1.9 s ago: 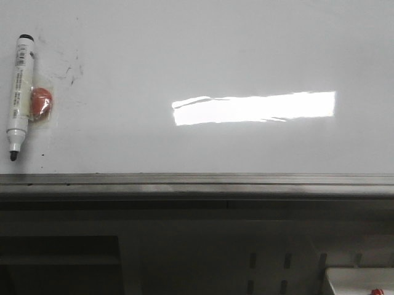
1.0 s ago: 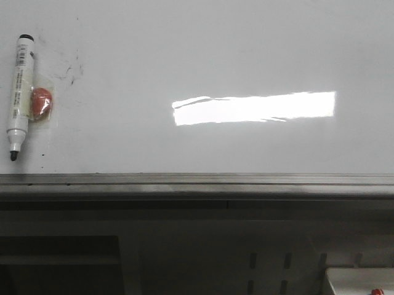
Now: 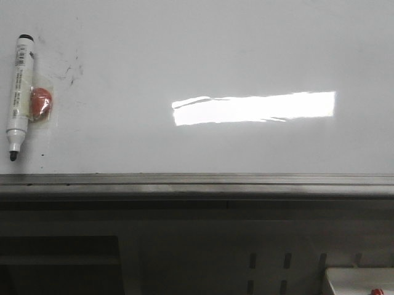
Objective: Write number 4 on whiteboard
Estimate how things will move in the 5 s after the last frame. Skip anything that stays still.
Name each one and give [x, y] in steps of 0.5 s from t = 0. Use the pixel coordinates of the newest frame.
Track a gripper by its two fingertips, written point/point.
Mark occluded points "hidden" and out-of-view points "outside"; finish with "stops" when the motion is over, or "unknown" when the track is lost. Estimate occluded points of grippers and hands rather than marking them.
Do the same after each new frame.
white marker with red magnet: [23, 96] [23, 96] [23, 96] [26, 95] [29, 94] [44, 94] [77, 96] [110, 99] [134, 56] [143, 12] [158, 18]
robot's left gripper: outside outside outside outside [15, 115]/[46, 115] [59, 111]/[67, 111] [106, 102]/[111, 112] [123, 104]/[126, 116] [107, 76]/[119, 106] outside outside
robot's right gripper: outside outside outside outside outside outside [317, 57]/[328, 59] [151, 45]/[194, 48] [162, 57]/[175, 56] outside [151, 20]/[162, 19]

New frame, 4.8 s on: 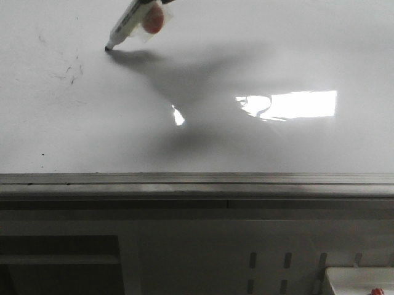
white marker with red magnet: [140, 10] [184, 29] [185, 40] [159, 58] [96, 61] [53, 38] [40, 49] [29, 73] [29, 77] stops
robot's left gripper: outside outside outside outside [51, 40]/[72, 74] [81, 49]/[86, 60] [43, 62]/[51, 61] [47, 88]/[57, 84] [14, 46]/[43, 31] outside outside
robot's right gripper: outside [214, 22]/[223, 22] outside [180, 50]/[190, 48] [107, 22]/[122, 22] outside outside outside outside outside outside

